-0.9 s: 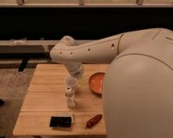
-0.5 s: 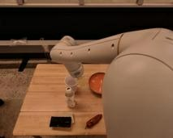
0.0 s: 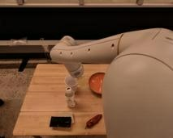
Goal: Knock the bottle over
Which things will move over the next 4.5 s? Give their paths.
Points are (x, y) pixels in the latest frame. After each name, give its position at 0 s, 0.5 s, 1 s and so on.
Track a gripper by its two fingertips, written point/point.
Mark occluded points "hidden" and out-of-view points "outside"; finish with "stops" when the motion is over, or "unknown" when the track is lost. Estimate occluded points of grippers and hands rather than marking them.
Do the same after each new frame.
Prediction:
small white bottle: (70, 97) (70, 97) (70, 97) (70, 97) (70, 97) (70, 97) (70, 97) (70, 97) (68, 97) (58, 95)
robot's right gripper: (81, 75)/(87, 90) (81, 75)/(87, 90) (81, 75)/(87, 90) (81, 75)/(87, 90) (74, 78)/(83, 93) (63, 86)/(76, 100) (62, 86)/(77, 99) (59, 85)/(75, 97) (53, 84)/(69, 95) (50, 84)/(66, 94)

